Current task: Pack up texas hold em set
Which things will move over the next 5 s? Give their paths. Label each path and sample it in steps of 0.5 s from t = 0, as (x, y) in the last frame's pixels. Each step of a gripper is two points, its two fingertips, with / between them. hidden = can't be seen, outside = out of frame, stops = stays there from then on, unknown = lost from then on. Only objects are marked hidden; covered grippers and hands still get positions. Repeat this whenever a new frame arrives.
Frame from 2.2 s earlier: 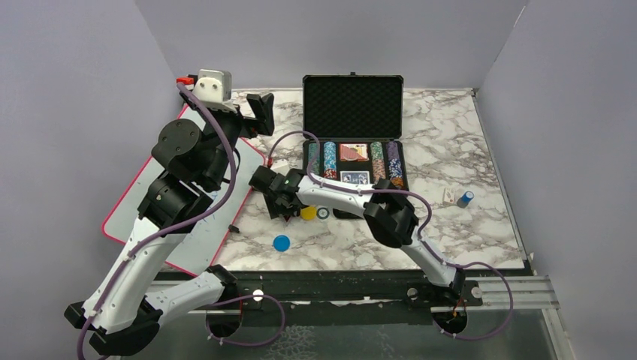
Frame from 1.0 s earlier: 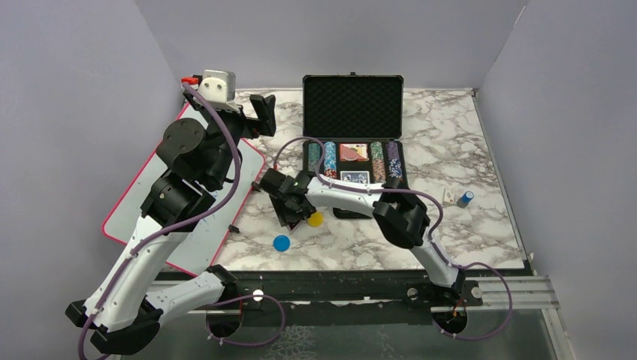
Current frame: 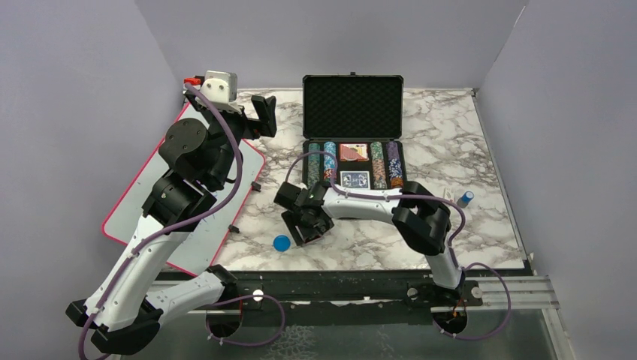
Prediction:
red and black triangular button: (310, 236) (305, 239) hidden hidden (305, 234) (304, 234) (303, 234) (303, 235) (303, 235) (302, 236) (310, 220)
robot's right gripper: (300, 245)/(320, 234) (299, 252)/(317, 239) (293, 248)/(313, 236) (295, 244)/(312, 236) (296, 236)/(318, 227) (291, 231)/(315, 226) (292, 229)/(317, 228) (291, 228)/(316, 227) (292, 234)/(314, 223) (289, 238)/(309, 225) (293, 238)/(309, 227)

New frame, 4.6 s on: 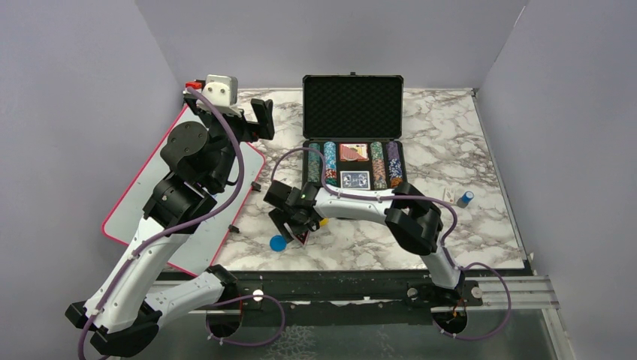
red and black triangular button: (302, 236) (312, 215) (322, 195) (342, 185) (355, 180) (354, 180) (354, 180) (354, 180) (354, 180) (354, 180) hidden
blue round button: (278, 243) (278, 243) (278, 243) (278, 243) (278, 243) (278, 243) (277, 243) (277, 244) (276, 244) (316, 207) (334, 192)
robot's left gripper: (230, 95)/(270, 100) (230, 95)/(270, 100) (230, 97)/(270, 102) (241, 111)/(278, 115) (263, 158)/(295, 162) (267, 229)/(295, 227) (265, 245)/(289, 242) (267, 245)/(287, 243) (271, 245)/(285, 245) (310, 202)/(324, 203) (347, 176)/(361, 177)
robot's right gripper: (290, 238)/(310, 225) (294, 237)/(309, 227) (304, 199)/(322, 193) (349, 173)/(367, 173) (344, 175)/(368, 176) (352, 175)/(377, 178) (355, 179)/(381, 183) (357, 181)/(382, 185) (364, 184)/(388, 189) (377, 191)/(401, 200) (381, 194)/(405, 204)

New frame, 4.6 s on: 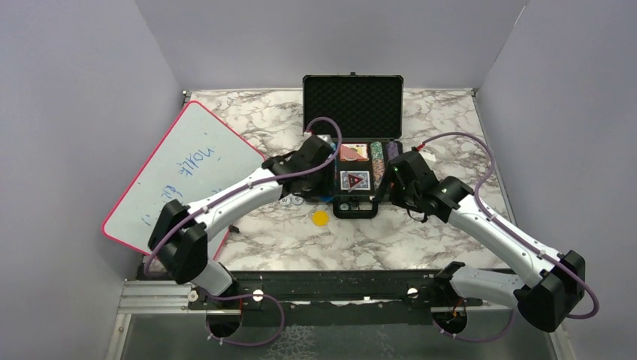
blue round button: (326, 197) (336, 191) (345, 185) (354, 179) stops
yellow round button: (320, 218) (320, 218) (320, 218) (320, 218) (320, 218) (320, 217) (318, 217) hidden hidden hidden (350, 154)
robot's left gripper: (321, 192)/(335, 193) (349, 175)/(362, 177) (345, 174)/(364, 178) (322, 187)/(343, 192) (310, 211)/(330, 216) (312, 214)/(329, 219) (311, 213)/(325, 216) (344, 150)/(358, 153) (343, 142)/(356, 145) (346, 143)/(359, 146) (342, 147)/(360, 151)

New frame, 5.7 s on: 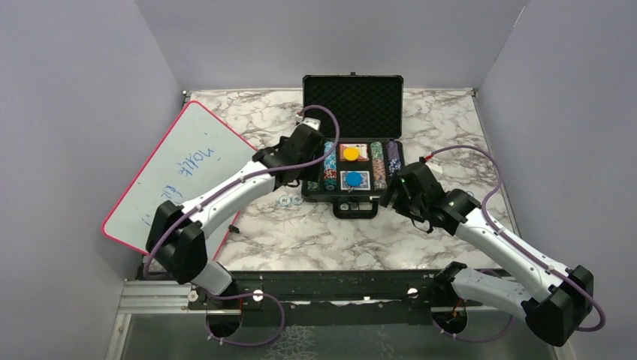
white and blue poker chip: (285, 201) (285, 201) (285, 202) (284, 212) (281, 213) (281, 214) (281, 214) (281, 214) (281, 214) (296, 219) (296, 220)
robot's left gripper: (291, 166)/(312, 170) (281, 182)/(291, 183) (288, 192)/(294, 193) (290, 204)/(297, 204) (285, 214)/(299, 215) (288, 190)/(295, 190) (298, 190)/(298, 190) (293, 211)/(294, 211) (238, 130)/(255, 125) (215, 117)/(237, 109) (217, 121)/(240, 114)
robot's right gripper: (381, 198)/(404, 209) (380, 199)/(402, 209) (378, 200)/(400, 210) (377, 202)/(399, 211) (372, 206)/(394, 214) (372, 205)/(393, 213) (372, 204)/(392, 211) (351, 212)/(371, 215) (296, 220)/(320, 216) (288, 221)/(308, 215) (291, 224)/(308, 218)

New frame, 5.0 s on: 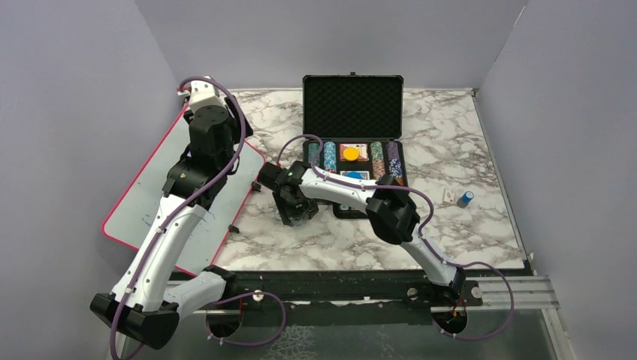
white and blue poker chip: (296, 220) (295, 220) (284, 216) (281, 214) (280, 214) (280, 214) (280, 214) (281, 215) stops
robot's right gripper: (291, 224)/(308, 218) (289, 220)/(301, 216) (288, 218)/(299, 214) (277, 209)/(289, 205) (272, 211)/(285, 206) (267, 207)/(287, 200) (272, 206)/(283, 202) (274, 211)/(284, 207) (273, 216)/(284, 210) (271, 214)/(288, 206) (276, 212)/(284, 208)

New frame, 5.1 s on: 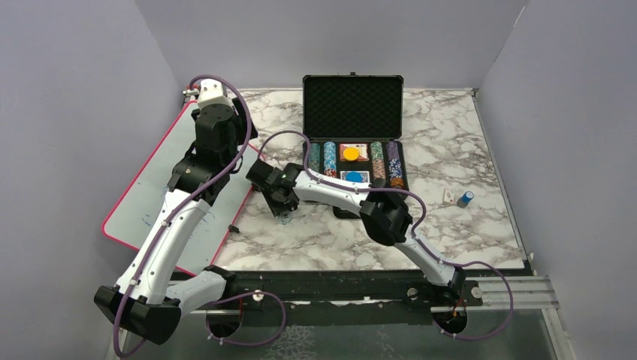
robot's left gripper: (224, 123)/(246, 116) (225, 123)/(248, 117) (225, 123)/(247, 117) (225, 123)/(247, 117) (228, 132)/(252, 126) (244, 156)/(269, 152) (298, 183)/(317, 184) (328, 192)/(342, 196) (334, 183)/(335, 183) (332, 178)/(332, 178) (325, 161)/(325, 161)
robot's right gripper: (277, 214)/(286, 210) (276, 222)/(291, 213) (280, 221)/(289, 215) (280, 221)/(289, 216) (292, 218)/(301, 213) (310, 200)/(321, 198) (335, 181)/(343, 186) (333, 180)/(340, 187) (331, 181)/(337, 188) (337, 167)/(352, 180) (356, 177)/(373, 187)

